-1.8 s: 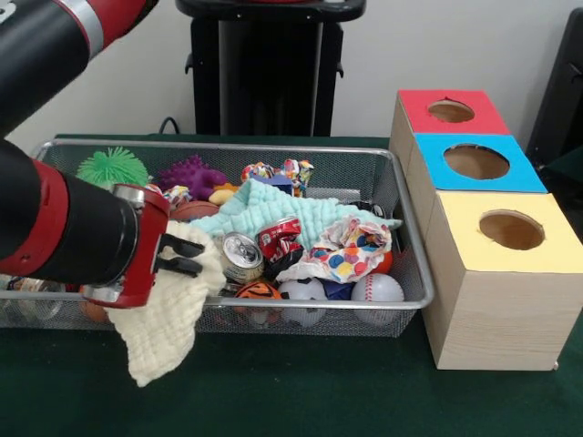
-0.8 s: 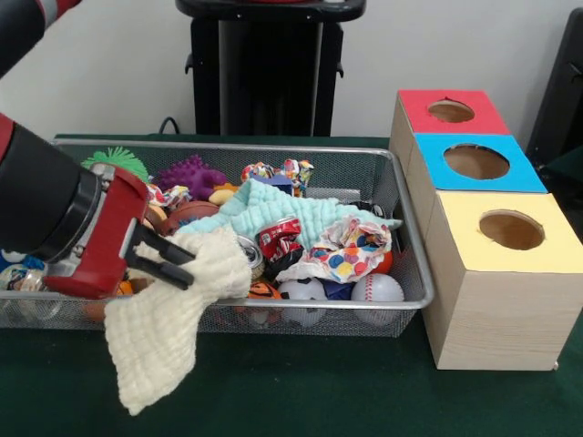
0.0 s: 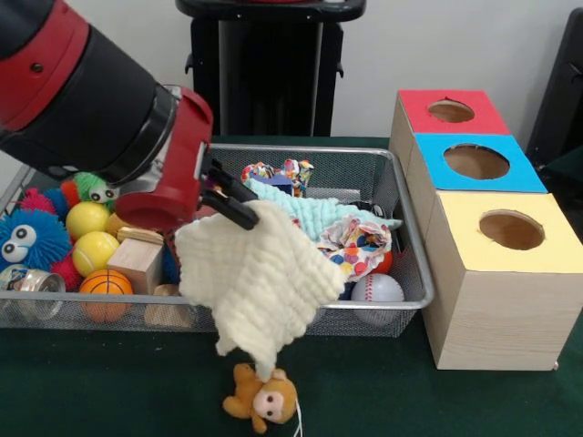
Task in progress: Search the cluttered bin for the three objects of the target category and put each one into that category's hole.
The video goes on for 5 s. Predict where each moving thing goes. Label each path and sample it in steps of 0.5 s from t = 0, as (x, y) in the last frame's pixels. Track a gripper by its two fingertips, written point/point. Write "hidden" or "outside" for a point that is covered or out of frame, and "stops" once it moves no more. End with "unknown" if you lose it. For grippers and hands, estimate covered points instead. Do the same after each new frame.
cream quilted cloth: (258, 279) (285, 280) (331, 223) (365, 197) (357, 207) (323, 234) (290, 262) (238, 260) (193, 256) (147, 255) (116, 245)
brown plush monkey: (261, 397) (274, 385) stops
gripper: (258, 221)/(258, 221) (293, 224)/(293, 224) (342, 168)/(342, 168) (394, 122)/(394, 122) (382, 146)/(382, 146) (333, 180)/(333, 180) (288, 209)/(288, 209) (230, 203)/(230, 203) (177, 196)/(177, 196) (123, 193)/(123, 193) (83, 178)/(83, 178)

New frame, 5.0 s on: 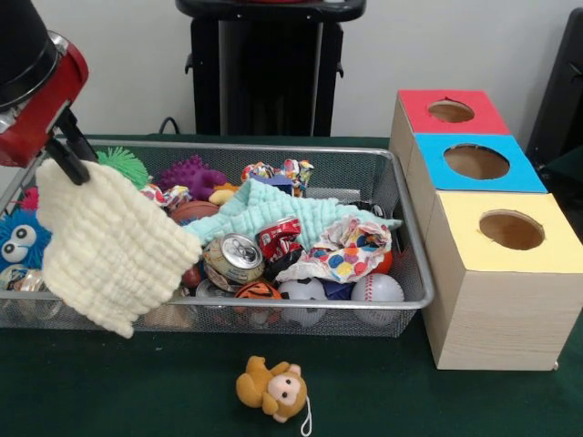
cream quilted cloth: (113, 244) (104, 236) (96, 231) (110, 232) (145, 223) (187, 190) (203, 178) (204, 178) (198, 174) (173, 145) (131, 145)
gripper: (84, 178)/(84, 178) (76, 168)/(76, 168) (66, 158)/(66, 158) (80, 159)/(80, 159) (118, 154)/(118, 154) (169, 117)/(169, 117) (188, 97)/(188, 97) (190, 96)/(190, 96) (187, 98)/(187, 98) (162, 68)/(162, 68) (111, 53)/(111, 53)

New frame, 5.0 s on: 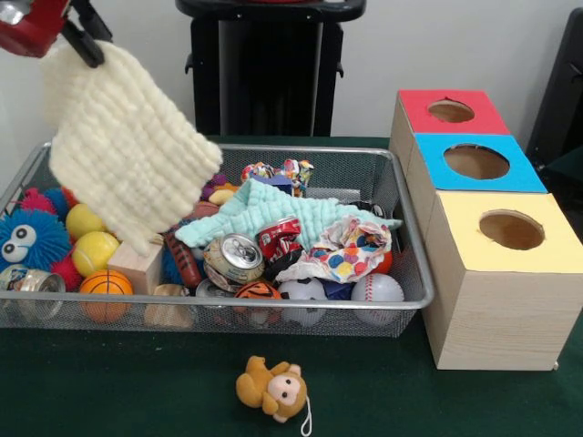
cream quilted cloth: (127, 147) (110, 195) (123, 222) (119, 241) (103, 251) (92, 257) (82, 257) (102, 338) (105, 369) (103, 374) (103, 374)
gripper: (96, 61)/(96, 61) (72, 119)/(72, 119) (94, 145)/(94, 145) (91, 164)/(91, 164) (66, 177)/(66, 177) (59, 179)/(59, 179) (52, 179)/(52, 179) (70, 159)/(46, 203) (82, 162)/(60, 206) (163, 172)/(154, 221) (216, 174)/(215, 223)

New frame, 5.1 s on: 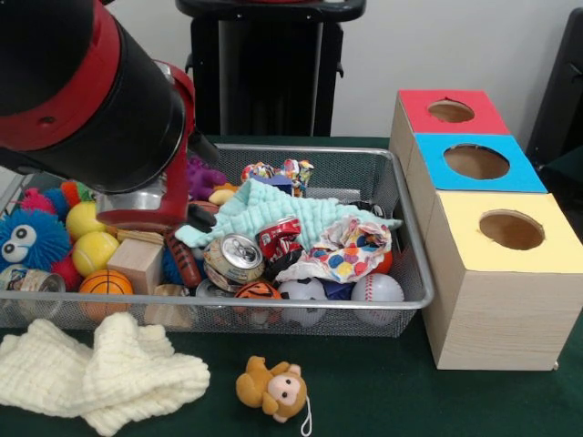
gripper: (220, 173)/(221, 222) (231, 193)/(234, 237) (210, 287)/(193, 326) (256, 325)/(236, 357) (297, 279)/(281, 302) (313, 225)/(287, 241) (303, 148)/(265, 158) (248, 137)/(208, 147) (259, 146)/(221, 158) (276, 155)/(242, 168) (279, 166)/(245, 180)

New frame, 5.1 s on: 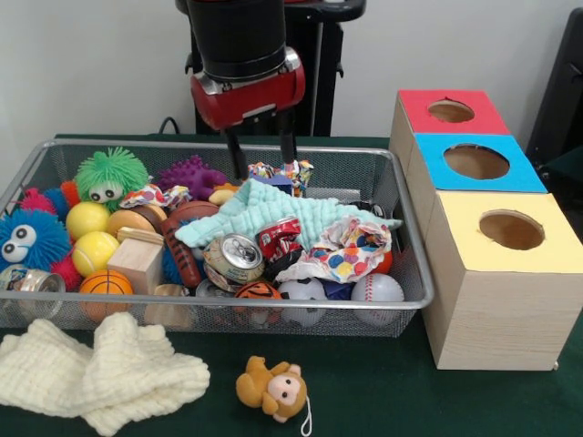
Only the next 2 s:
gripper: (279, 164)/(245, 178) (279, 199)/(243, 211) (297, 209)/(261, 221) (334, 208)/(301, 221) (392, 204)/(364, 218)

